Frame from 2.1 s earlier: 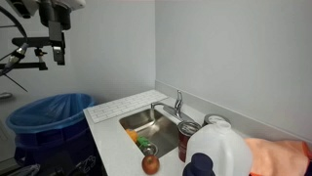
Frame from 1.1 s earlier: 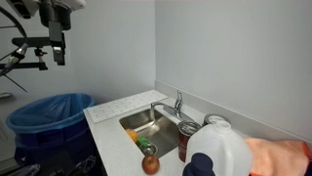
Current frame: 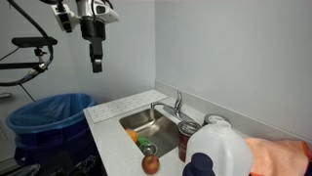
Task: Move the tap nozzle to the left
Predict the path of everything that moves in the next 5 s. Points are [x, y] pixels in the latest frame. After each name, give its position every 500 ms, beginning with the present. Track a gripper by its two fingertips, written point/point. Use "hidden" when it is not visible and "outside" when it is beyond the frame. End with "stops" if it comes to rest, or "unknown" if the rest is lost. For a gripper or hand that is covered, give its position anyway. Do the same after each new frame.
gripper: [100, 71]/[97, 72] [105, 71]/[102, 71] [136, 82]/[130, 79] [157, 98]/[151, 93] [163, 101]/[156, 96] [169, 107]/[161, 102] [175, 111]/[164, 105] [175, 117]/[163, 110] [175, 119]/[163, 112] [173, 116]/[160, 109] [167, 112]/[155, 106]

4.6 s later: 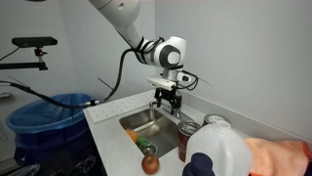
chrome tap spout: [162, 106] [161, 104] [160, 102] [161, 100] [162, 98] [164, 97] [166, 96] stops
gripper: [172, 114]/[159, 108] [167, 111]/[154, 105] [164, 108]/[152, 102] [163, 104]/[151, 99] [164, 101]/[153, 96] [166, 98]/[156, 94] [169, 97]/[160, 92] [171, 96]/[162, 92] [176, 94]/[167, 91] [184, 90]/[174, 87] [183, 93]/[173, 89]

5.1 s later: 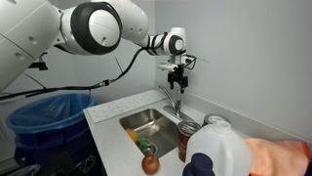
gripper: [182, 93]/[173, 90] [177, 97]/[167, 93] [171, 103]/[162, 97] [169, 102]/[160, 97] [168, 102]/[159, 96] [168, 100]/[159, 95] [172, 95]/[162, 91] [170, 93]/[161, 89] [165, 87]/[155, 83] [159, 84]/[150, 79] [158, 84]/[149, 79]

